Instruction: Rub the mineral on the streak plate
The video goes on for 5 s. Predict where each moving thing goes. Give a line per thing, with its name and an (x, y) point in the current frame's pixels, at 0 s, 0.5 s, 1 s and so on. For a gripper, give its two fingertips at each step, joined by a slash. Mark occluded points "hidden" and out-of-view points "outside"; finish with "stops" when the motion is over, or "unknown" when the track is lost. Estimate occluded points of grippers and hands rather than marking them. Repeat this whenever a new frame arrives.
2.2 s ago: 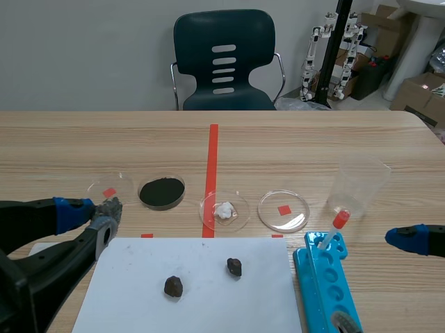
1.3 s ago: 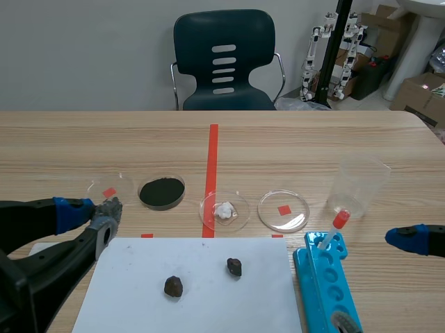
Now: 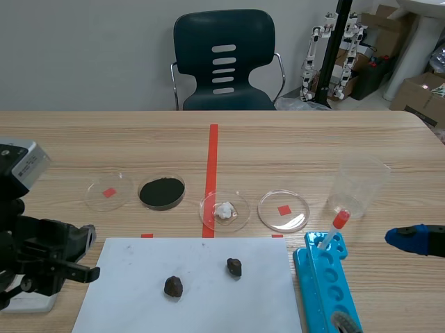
dark gray mineral: hidden hidden hidden hidden (32, 254) (41, 255) (50, 249) (45, 252) (34, 253) (47, 250) (31, 254)
robot's left gripper: (75, 233)/(85, 234) (53, 241)/(63, 241) (38, 241)/(48, 241) (27, 248)/(37, 247) (36, 250)/(46, 249) (39, 252)/(49, 251) (52, 244)/(61, 243) (37, 247)/(47, 246) (39, 249)/(49, 248) (50, 246)/(59, 245) (23, 250)/(32, 249)

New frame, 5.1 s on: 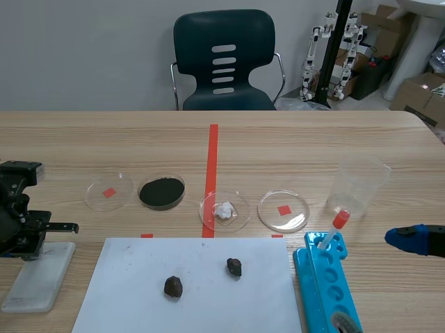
dark gray mineral: (28, 255) (48, 251) (39, 253) (45, 251) (56, 250) hidden hidden hidden hidden (53, 237) (65, 233)
robot's left gripper: (25, 250)/(34, 250) (55, 248)/(64, 247) (28, 249)/(37, 249) (43, 250)/(52, 249) (55, 248)/(63, 247) outside outside outside/(4, 246) (11, 219)/(21, 219) (30, 234)/(41, 236) (75, 257)/(85, 261)

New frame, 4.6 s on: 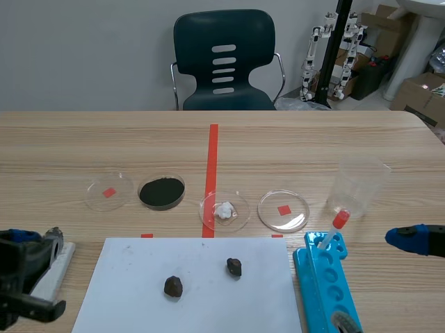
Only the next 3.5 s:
dark gray mineral: (53, 237) (68, 232) (83, 228) (89, 226) stops
robot's left gripper: (38, 241)/(49, 243) (74, 245)/(84, 249) (73, 232)/(84, 236) stops

